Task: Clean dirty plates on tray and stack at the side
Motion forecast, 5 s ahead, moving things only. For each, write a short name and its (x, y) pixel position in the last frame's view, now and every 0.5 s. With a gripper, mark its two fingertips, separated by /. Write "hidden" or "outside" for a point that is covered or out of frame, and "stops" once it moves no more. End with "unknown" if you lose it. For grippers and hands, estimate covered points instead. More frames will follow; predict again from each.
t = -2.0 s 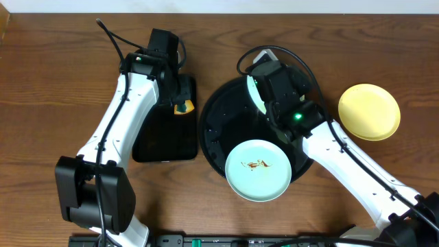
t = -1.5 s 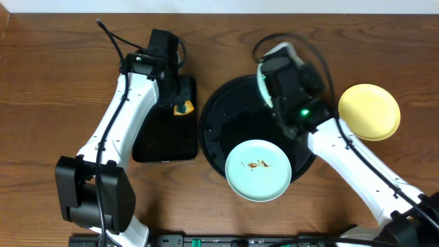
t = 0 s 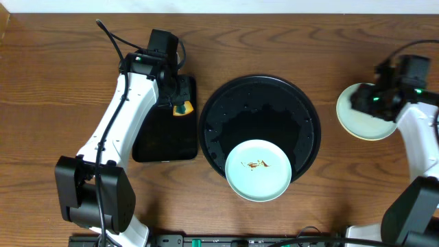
pale green plate: (258, 170) (258, 170) (260, 166) (254, 135) (257, 133) (257, 134) (257, 135) (247, 131) (239, 129) (239, 130) (244, 128)
yellow and green sponge: (182, 105) (182, 105) (182, 105) (196, 102) (247, 119) (267, 127) (272, 132) (254, 129) (243, 126) (242, 127) (230, 120)
robot's left gripper: (178, 99)/(179, 99) (178, 99)/(179, 99) (178, 100)/(179, 100) (196, 101)/(197, 101) (246, 118)/(247, 118) (273, 127)/(275, 127) (271, 133)/(272, 133) (247, 126)/(248, 126) (240, 124)/(241, 124) (240, 124)/(241, 125) (228, 125)/(229, 125)
robot's right gripper: (347, 100)/(360, 104) (282, 146)/(292, 145) (288, 160)/(288, 160) (284, 128)/(284, 128) (287, 130)/(287, 130) (287, 131)/(287, 131) (287, 132)/(287, 132) (288, 134)/(288, 134) (281, 127)/(286, 128) (266, 132)/(270, 132) (268, 131)/(268, 131)

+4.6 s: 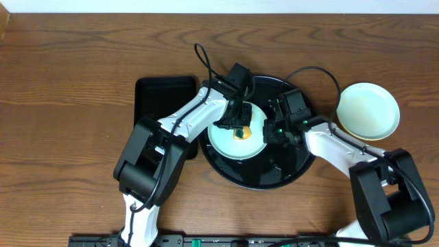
pale green plate: (239, 130) (246, 127) (253, 124) (257, 126) (258, 137) (256, 139) (254, 138) stops
yellow and green sponge: (242, 127) (227, 118) (213, 110) (210, 107) (227, 114) (236, 126) (237, 135) (230, 127) (211, 114) (179, 101) (172, 107)
robot's left gripper: (239, 125)/(240, 125) (222, 123)/(223, 123) (209, 105)/(210, 105) (200, 99)/(201, 99) (218, 104)/(219, 104) (239, 129)/(240, 130) (238, 134)/(239, 135) (229, 125)/(230, 126) (204, 106)/(206, 106) (169, 97)/(170, 97) (173, 111)/(174, 110)
robot's right gripper: (267, 131)/(267, 131) (268, 131)/(268, 131) (274, 128)/(274, 128) (293, 109)/(293, 109) (289, 127)/(289, 127) (284, 130)/(284, 130) stops

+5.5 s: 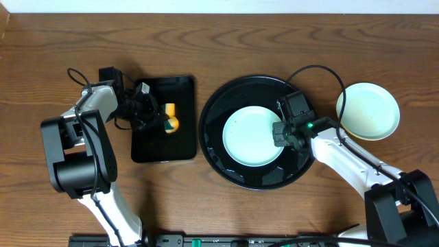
yellow and green sponge: (170, 118) (158, 113) (158, 119) (167, 126) (175, 123) (179, 116) (174, 120) (166, 120) (161, 121) stops
robot's left gripper: (166, 120)/(167, 119) (161, 118)/(161, 118) (147, 110)/(148, 109) (165, 125)/(166, 124) (173, 122)/(174, 122) (175, 112)/(176, 112) (169, 122)/(170, 122) (167, 121)/(168, 121) (149, 121)/(169, 117) (152, 125)/(173, 122) (157, 126)/(178, 123)

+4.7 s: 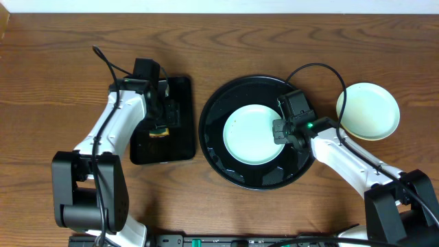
pale green plate: (254, 134) (256, 137) (254, 134) (264, 124) (275, 113) (269, 104) (268, 101) (297, 92) (347, 95) (368, 106) (368, 110)
robot's right gripper: (285, 128)/(285, 128) (283, 136)/(286, 136) (281, 132)/(281, 132) (292, 102)/(292, 102) (288, 91)/(288, 91) (279, 83)/(279, 83) (274, 85)/(274, 85) (310, 78)/(310, 78) (382, 94)/(382, 94) (412, 114)/(412, 114) (368, 98)/(398, 114)

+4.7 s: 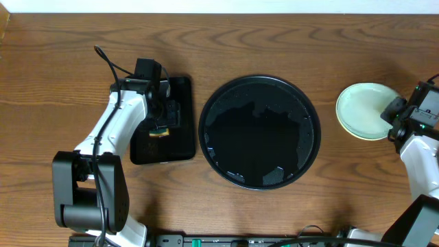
robot's left gripper: (157, 126)/(178, 123) (143, 128)/(170, 124) (132, 130)/(161, 125) (125, 143)/(156, 137) (121, 143)/(153, 137) (121, 143)/(153, 137) (122, 143)/(153, 137) (122, 143)/(153, 137) (122, 143)/(153, 137) (122, 143)/(153, 137) (122, 156)/(152, 150)
robot's right gripper: (400, 107)/(412, 115) (348, 101)/(380, 112) (336, 114)/(371, 122) (331, 133)/(370, 138) (330, 144)/(369, 149) (332, 144)/(372, 148) (327, 134)/(367, 133) (319, 142)/(357, 139) stops

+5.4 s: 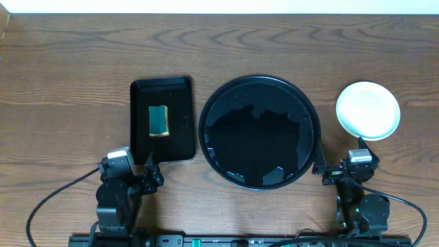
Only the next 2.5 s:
robot's left gripper: (124, 160)/(152, 153) (117, 143)/(146, 138) stops

